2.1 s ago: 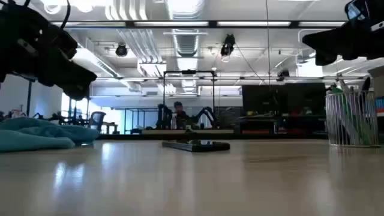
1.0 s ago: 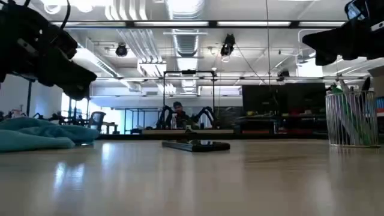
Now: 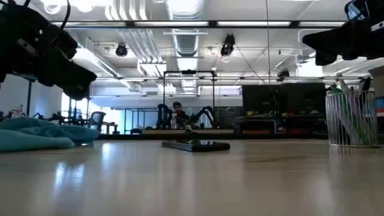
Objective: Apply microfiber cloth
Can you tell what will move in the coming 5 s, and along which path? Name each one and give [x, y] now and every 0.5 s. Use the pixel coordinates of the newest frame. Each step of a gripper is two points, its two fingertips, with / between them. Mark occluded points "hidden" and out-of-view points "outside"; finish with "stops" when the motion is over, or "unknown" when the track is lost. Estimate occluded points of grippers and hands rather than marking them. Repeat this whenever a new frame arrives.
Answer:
left gripper: [97, 76]/[95, 79] [97, 76]/[95, 79] [97, 76]/[95, 79] [99, 51]/[97, 54] [101, 26]/[99, 29] [113, 40]/[111, 43] [140, 65]/[130, 55] [154, 89]/[144, 83] [165, 139]/[174, 124] [167, 140]/[177, 124] [169, 141]/[180, 125]
right gripper: [302, 38]/[304, 42] [302, 38]/[304, 42] [302, 38]/[304, 42] [302, 33]/[304, 37] [302, 27]/[303, 31] [290, 24]/[288, 32] [251, 53]/[254, 56] [226, 104]/[234, 101] [232, 128]/[230, 125] [219, 135]/[220, 128] [207, 142]/[210, 131]

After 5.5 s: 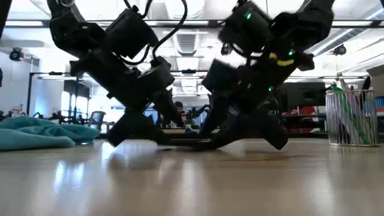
black smartphone: [190, 143] [197, 132] [198, 120] [199, 82] [191, 45] [187, 51] [187, 59] [187, 57] [187, 58] [186, 61] [179, 79]
left gripper: [170, 142]/[184, 125] [173, 138]/[186, 124] [172, 135]/[184, 119] [168, 93]/[172, 88] [161, 39]/[161, 47] [151, 18]/[155, 34] [142, 10]/[149, 31] [168, 27]/[167, 47] [174, 29]/[172, 41] [174, 33]/[171, 42] [170, 51]/[168, 56]
right gripper: [194, 148]/[199, 134] [201, 140]/[190, 127] [197, 125]/[190, 118] [200, 73]/[197, 69] [191, 30]/[192, 27] [185, 36]/[189, 33] [188, 44]/[192, 41] [188, 43]/[191, 40] [188, 44]/[191, 40] [183, 51]/[191, 40] [207, 37]/[213, 23]

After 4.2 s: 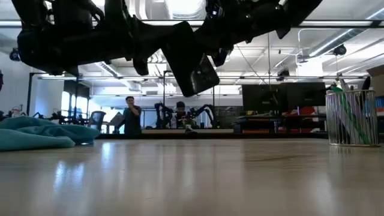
black smartphone: [188, 59] [184, 63] [175, 89] [173, 96] [173, 95] [191, 86] [212, 94] [222, 98] [224, 94] [209, 91] [180, 85]
left gripper: [176, 29]/[173, 39] [172, 36]/[170, 43] [169, 61]/[166, 64] [169, 67]/[166, 70] [170, 66]/[168, 69] [189, 55]/[186, 58] [214, 64]/[211, 66] [226, 67]/[223, 69] [229, 61]/[226, 64] [215, 57]/[212, 60] [192, 52]/[189, 56]
right gripper: [188, 44]/[192, 41] [179, 55]/[191, 40] [225, 25]/[228, 13] outside outside outside outside outside outside outside outside

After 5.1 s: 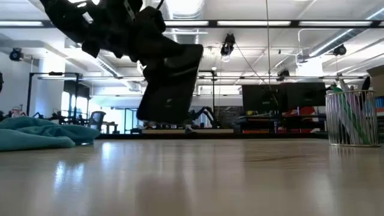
black smartphone: [172, 83] [168, 73] [167, 63] [191, 66] [201, 67] [200, 69] [199, 72] [198, 74] [198, 76] [200, 78] [199, 83]
orange spray bottle: hidden hidden [308, 40] [330, 55] [331, 54] [336, 61] [338, 63] [337, 63] [337, 63] [337, 63] [313, 64]
left gripper: [185, 50]/[182, 54] [182, 40]/[179, 45] [180, 32]/[177, 37] [201, 37]/[198, 42] [211, 39]/[208, 43] [210, 40]/[207, 44] [209, 41]/[206, 45] [207, 42]/[204, 46] [204, 42]/[201, 46] [201, 41]/[198, 45] [199, 48]/[196, 52]
right gripper: outside outside outside outside outside outside outside outside outside [360, 66]/[357, 60] [339, 105]/[335, 96]

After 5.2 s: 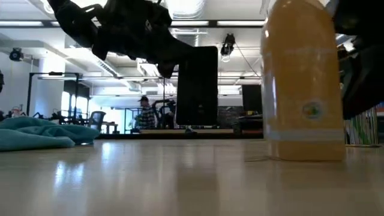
black smartphone: [197, 86] [188, 76] [188, 67] [188, 59] [189, 50] [191, 41] [193, 32] [195, 30] [198, 32] [198, 33] [192, 39]
orange spray bottle: [301, 65] [248, 65] [248, 65] [248, 65] [247, 65] [241, 66] [236, 67] [230, 67] [227, 68] [225, 68] [229, 66]
left gripper: [198, 52]/[195, 55] [191, 42]/[188, 46] [189, 35]/[186, 38] [187, 27]/[184, 31] [186, 20]/[183, 24] [188, 13]/[185, 16] [191, 5]/[188, 8] [193, 3]/[190, 6] [195, 4]/[192, 7] [195, 7]/[192, 11] [191, 18]/[188, 24]
right gripper: [329, 124]/[324, 114] [277, 115]/[275, 109] [269, 74]/[269, 71] [261, 34]/[263, 34] [253, 1]/[256, 4] [244, 1]/[247, 7] [235, 1]/[239, 10] [227, 1]/[232, 11] [222, 2]/[227, 12] [220, 2]/[227, 13] [226, 1]/[232, 11]

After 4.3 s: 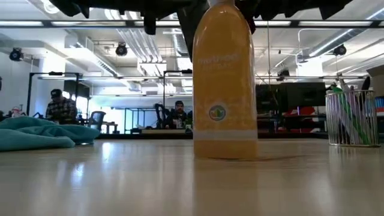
black smartphone: [200, 31] [195, 37] [189, 42] [183, 48] [185, 44] [187, 40] [187, 26] [185, 17] [183, 25] [165, 55] [163, 73]
orange spray bottle: [224, 68] [228, 66] [232, 64] [236, 62] [234, 64] [232, 65] [228, 67] [225, 66] [239, 65] [249, 69] [251, 70]
left gripper: [197, 2]/[194, 5] [193, 14]/[190, 19] [188, 25]/[185, 32] [184, 37]/[181, 46] [191, 37]/[188, 45] [197, 37]/[194, 44] [200, 21]/[197, 28] [200, 13]/[197, 19] [197, 19]/[195, 26] [177, 47]/[173, 54] [173, 58]/[169, 64]
right gripper: [218, 2]/[224, 13] [224, 2]/[230, 12] [229, 1]/[236, 10] [234, 0]/[241, 8] [231, 0]/[238, 8] [228, 0]/[235, 8] [223, 1]/[230, 10] [222, 1]/[229, 11] [232, 0]/[239, 8] outside [240, 0]/[251, 4]

